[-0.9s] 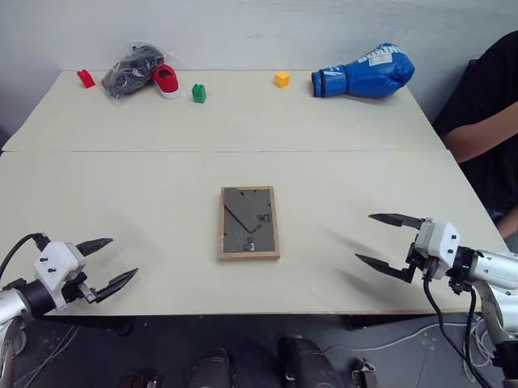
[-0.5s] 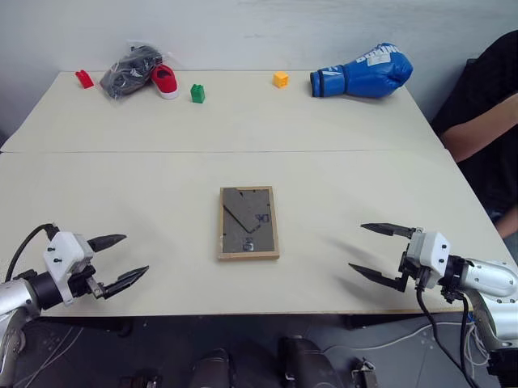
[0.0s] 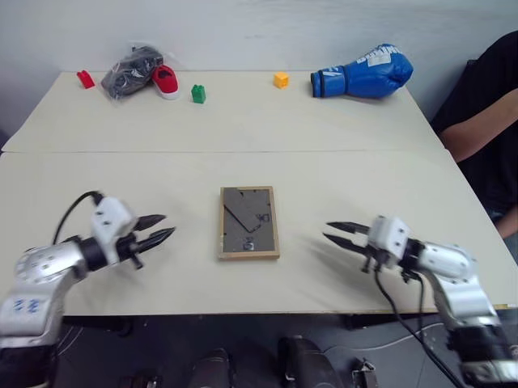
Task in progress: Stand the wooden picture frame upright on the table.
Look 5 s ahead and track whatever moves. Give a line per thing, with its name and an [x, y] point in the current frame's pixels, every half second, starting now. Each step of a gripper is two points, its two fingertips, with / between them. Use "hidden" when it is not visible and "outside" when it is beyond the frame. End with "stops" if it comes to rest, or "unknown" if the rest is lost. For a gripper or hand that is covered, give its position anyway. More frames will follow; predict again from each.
wooden picture frame: [248, 223] [248, 223] [251, 230] [252, 230] [252, 230] [242, 227] [244, 226] [240, 222] [236, 217] [241, 227] [232, 225]
left gripper: [167, 216]/[176, 228] [214, 216]/[215, 218] [220, 232]/[221, 235] [201, 256]/[200, 258] [225, 238]/[223, 240] [241, 236]/[237, 241] [250, 248]/[248, 253] [246, 250]/[244, 254] [241, 251]/[240, 255] [247, 259]/[245, 263] [235, 257]/[233, 261]
right gripper: [325, 223]/[322, 234] [282, 217]/[282, 219] [282, 238]/[282, 240] [298, 238]/[298, 240] [284, 236]/[284, 238] [271, 240]/[271, 243] [275, 245]/[275, 248] [265, 227]/[260, 247] [239, 197]/[227, 244] [243, 209]/[242, 264] [281, 189]/[281, 237]

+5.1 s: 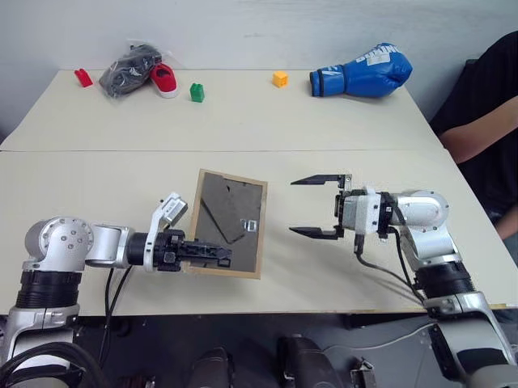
wooden picture frame: [229, 224] [232, 216] [239, 215] [239, 212] [237, 214] [236, 217] [238, 212] [240, 212] [238, 212] [257, 198] [276, 185]
left gripper: [231, 256]/[230, 260] [236, 249]/[233, 254] [242, 249]/[240, 253] [242, 245]/[240, 250] [241, 247]/[239, 251] [239, 246]/[237, 251] [242, 238]/[239, 244] [245, 238]/[242, 244] [241, 230]/[229, 245] [220, 218]/[218, 240] [199, 205]/[207, 235]
right gripper: [290, 183]/[289, 229] [275, 185]/[277, 228] [244, 194]/[241, 238] [246, 201]/[240, 253] [268, 195]/[269, 246] [271, 182]/[272, 225] [253, 187]/[254, 219] [256, 180]/[256, 204] [257, 177]/[257, 192] [267, 190]/[270, 198] [277, 202]/[282, 203]

